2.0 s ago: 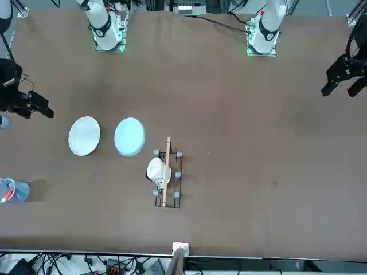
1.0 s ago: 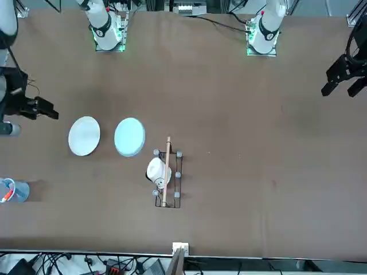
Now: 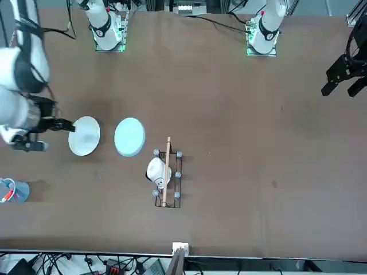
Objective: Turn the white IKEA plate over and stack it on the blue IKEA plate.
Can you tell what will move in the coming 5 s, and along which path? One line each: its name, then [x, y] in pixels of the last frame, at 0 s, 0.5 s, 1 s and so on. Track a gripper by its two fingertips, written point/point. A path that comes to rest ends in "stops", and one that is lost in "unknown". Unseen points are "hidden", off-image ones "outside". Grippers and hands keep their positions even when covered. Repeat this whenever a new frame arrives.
white plate: [84, 136] [84, 136] [84, 136] [84, 136] [84, 136] [84, 136] [84, 136] [84, 136] [81, 136] [75, 137] [87, 138]
left gripper: [75, 129]/[72, 124] [92, 127]/[90, 123] [100, 125]/[99, 122] [102, 129]/[102, 125] [104, 132]/[103, 128] [106, 132]/[105, 128] [104, 133]/[102, 129] [103, 133]/[102, 131] [100, 134]/[99, 132] [92, 135]/[92, 133] [99, 134]/[99, 132]

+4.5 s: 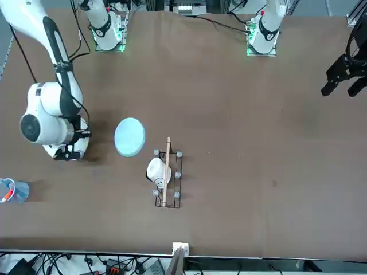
white plate: [75, 137] [87, 138] [99, 139] [112, 137] [123, 134] [129, 129] [132, 127] [137, 129] [142, 132] stops
left gripper: [92, 135]/[92, 133] [99, 134]/[99, 132] [106, 132]/[106, 130] [113, 127]/[113, 125] [120, 120]/[120, 118] [124, 113]/[124, 110] [127, 110]/[127, 107] [130, 112]/[131, 108] [133, 113]/[134, 110] stops

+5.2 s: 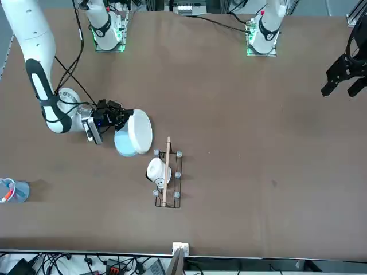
white plate: [140, 131] [137, 130] [135, 129] [135, 129] [136, 130] [135, 131] [131, 135] stops
left gripper: [132, 115]/[133, 111] [128, 114]/[130, 110] [127, 113]/[128, 110] [127, 113]/[128, 110] [127, 115]/[129, 111] [125, 117]/[127, 112] [117, 124]/[118, 116] [112, 128]/[111, 117] [92, 137]/[91, 120] [83, 138]/[85, 120] [85, 132]/[91, 118]

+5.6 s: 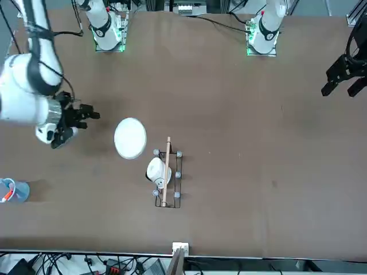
left gripper: [87, 125]/[100, 116] [99, 128]/[107, 120] [110, 131]/[114, 124] [122, 134]/[121, 128] [121, 135]/[119, 129] [119, 135]/[118, 130] [117, 136]/[116, 132] [114, 139]/[113, 134] [98, 139]/[95, 132] [74, 128]/[69, 119] [63, 115]/[58, 105]

